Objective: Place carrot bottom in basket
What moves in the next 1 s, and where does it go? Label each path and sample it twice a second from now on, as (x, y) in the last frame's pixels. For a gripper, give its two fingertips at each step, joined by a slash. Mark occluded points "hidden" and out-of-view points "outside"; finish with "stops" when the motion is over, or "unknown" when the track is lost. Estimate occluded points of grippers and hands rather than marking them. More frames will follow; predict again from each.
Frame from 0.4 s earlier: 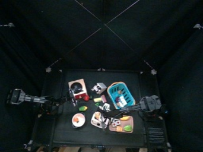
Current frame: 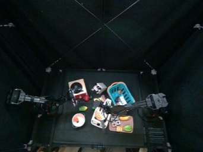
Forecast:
orange carrot bottom piece: (100, 109) (108, 92) (114, 91)
right gripper: (99, 111)/(101, 108) (108, 94)/(110, 90) (113, 93)/(116, 89)

